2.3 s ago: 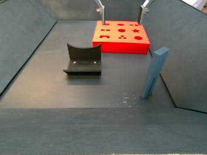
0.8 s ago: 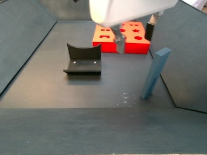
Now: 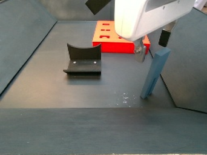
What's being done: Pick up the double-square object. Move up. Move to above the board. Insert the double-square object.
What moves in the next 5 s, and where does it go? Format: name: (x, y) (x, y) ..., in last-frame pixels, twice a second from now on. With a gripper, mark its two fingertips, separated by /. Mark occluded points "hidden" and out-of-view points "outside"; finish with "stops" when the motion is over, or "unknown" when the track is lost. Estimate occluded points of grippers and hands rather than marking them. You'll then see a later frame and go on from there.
blue double-square peg: (156, 72) (156, 72) (156, 72) (156, 73) (158, 75) (162, 69) (170, 54) (185, 33) (196, 21) (189, 5) hidden
gripper: (141, 60)/(161, 46) (143, 70)/(162, 55) (146, 77)/(164, 62) (153, 73)/(161, 66) (155, 76)/(163, 68) (158, 72)/(166, 65) (167, 56)/(175, 49) (186, 33)/(192, 27) outside outside outside

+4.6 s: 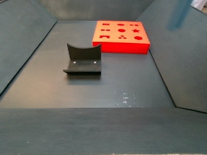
blue double-square peg: (186, 1) hidden hidden hidden hidden hidden (108, 0) (106, 3) (105, 9) (106, 13) (105, 16)
gripper: outside outside outside outside outside outside outside outside (100, 2)/(109, 2) (101, 6)/(110, 6) (100, 8)/(109, 8)

